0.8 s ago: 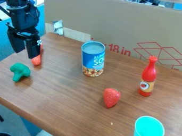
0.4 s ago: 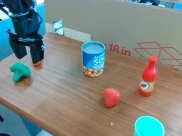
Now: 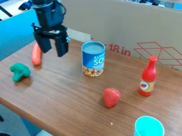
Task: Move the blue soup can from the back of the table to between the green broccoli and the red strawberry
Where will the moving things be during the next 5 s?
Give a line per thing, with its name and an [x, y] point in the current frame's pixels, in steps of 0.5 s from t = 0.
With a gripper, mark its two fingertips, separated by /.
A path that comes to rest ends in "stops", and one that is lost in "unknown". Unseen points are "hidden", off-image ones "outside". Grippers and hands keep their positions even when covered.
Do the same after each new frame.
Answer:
blue soup can: [93, 59] [93, 59] [93, 59] [93, 59] [94, 58] [91, 62] [82, 72] [69, 82] [65, 83] [61, 85] [59, 86]
robot gripper: [47, 51]/[61, 56] [60, 47]/[75, 51] [73, 43]/[88, 47] [79, 43]/[95, 47] [82, 44]/[96, 49] [73, 51]/[88, 56] [63, 60]/[78, 67] [48, 65]/[63, 74] [42, 53]/[57, 60] [36, 40]/[50, 46] [32, 32]/[46, 37]

